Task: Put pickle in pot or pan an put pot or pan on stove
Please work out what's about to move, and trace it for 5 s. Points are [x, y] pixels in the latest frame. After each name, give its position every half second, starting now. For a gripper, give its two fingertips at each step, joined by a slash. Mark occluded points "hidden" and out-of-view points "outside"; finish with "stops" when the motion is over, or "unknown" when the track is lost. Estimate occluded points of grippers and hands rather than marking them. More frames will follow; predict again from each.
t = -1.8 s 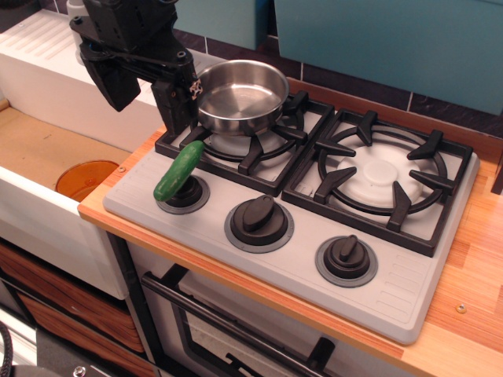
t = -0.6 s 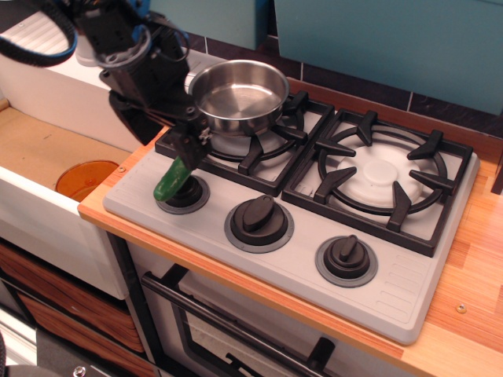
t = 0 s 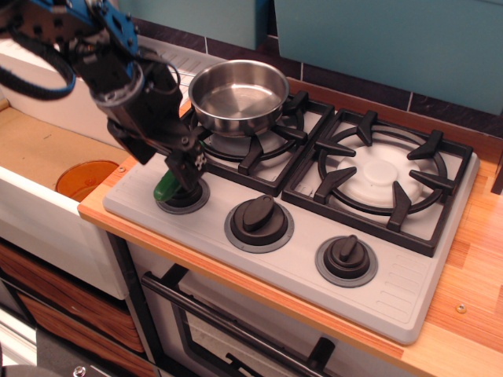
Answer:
green pickle: [179, 170] [180, 172] [175, 145] [160, 75] [167, 21] [196, 36] [211, 71] [234, 96] [253, 105] stops
black robot gripper: [144, 163]/[189, 190] [158, 182]/[184, 199] [161, 164]/[175, 175] [147, 92]/[161, 101] [157, 38]/[169, 44] [180, 51]/[197, 58] [196, 71]/[220, 79] [189, 75]/[228, 86] [178, 65]/[229, 79] [181, 51]/[233, 66] [192, 55]/[245, 70]

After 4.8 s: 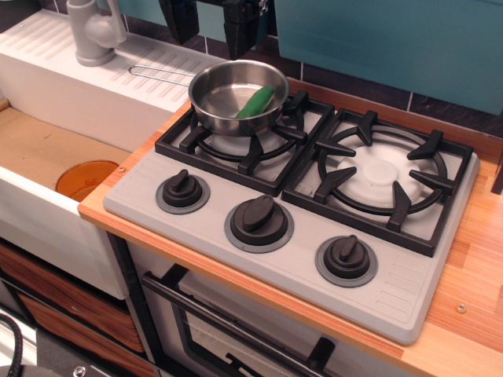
green pickle: [254, 105] [250, 106] [246, 106] [242, 106] [244, 108] [252, 116] [257, 115] [285, 101] [346, 132] [387, 164] [383, 164]
steel pot with wire handle: [237, 97] [237, 97] [237, 97] [237, 97] [240, 100] [244, 108] [256, 112] [299, 106] [366, 137] [392, 160] [394, 160]
black robot gripper: [183, 43]/[236, 58] [205, 72]/[259, 88] [227, 100]/[282, 118] [248, 122]/[301, 141] [267, 123]/[300, 137] [281, 127]/[294, 135] [297, 126]/[311, 134] [347, 117]/[362, 126] [415, 153]/[431, 162] [435, 180]/[455, 189] [419, 176]/[473, 192]

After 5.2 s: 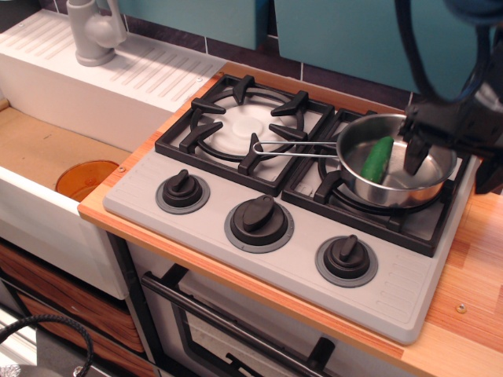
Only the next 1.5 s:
black robot gripper: [410, 173]/[481, 192] [396, 140]/[470, 159] [328, 116]/[399, 134] [264, 119]/[331, 139]

